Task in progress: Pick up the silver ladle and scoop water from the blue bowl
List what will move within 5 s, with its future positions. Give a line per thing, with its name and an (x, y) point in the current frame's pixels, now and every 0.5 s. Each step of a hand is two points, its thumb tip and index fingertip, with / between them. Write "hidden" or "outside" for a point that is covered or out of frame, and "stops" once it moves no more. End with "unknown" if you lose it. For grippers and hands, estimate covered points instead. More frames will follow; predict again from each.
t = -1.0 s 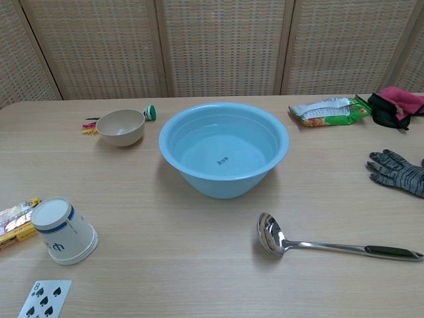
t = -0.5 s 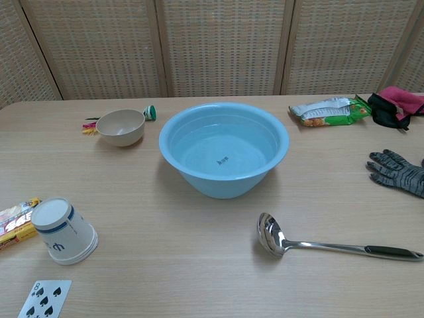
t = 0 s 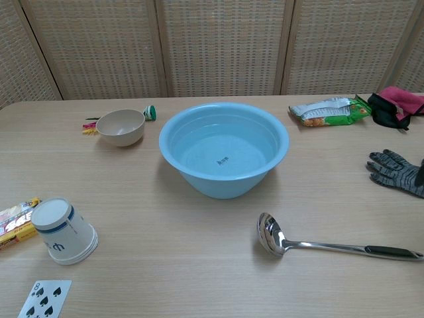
silver ladle with black handle: (335, 245) (335, 245) (335, 245) (335, 245) (335, 246) (337, 246) (341, 247) (345, 228) (340, 197) (318, 147) (269, 106)
five-fingered robot hand: (423, 215)/(417, 184) (399, 255)/(376, 228) (385, 256)/(371, 236) (379, 257)/(369, 241) (375, 258)/(368, 245) (374, 257)/(369, 244) (380, 253)/(374, 242) (392, 232)/(385, 219) (392, 197)/(384, 185) (366, 144)/(359, 133) (308, 96)/(302, 88)

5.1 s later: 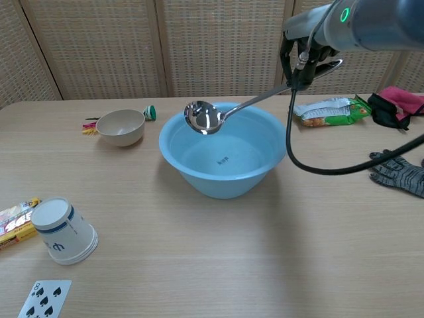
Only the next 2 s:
silver ladle with black handle: (258, 99) (261, 117) (262, 117) (264, 127) (267, 133)
five-fingered robot hand: (295, 87)/(290, 79) (297, 103)/(290, 94) (290, 99)/(282, 91) (294, 113)/(286, 105) (300, 119)/(294, 111)

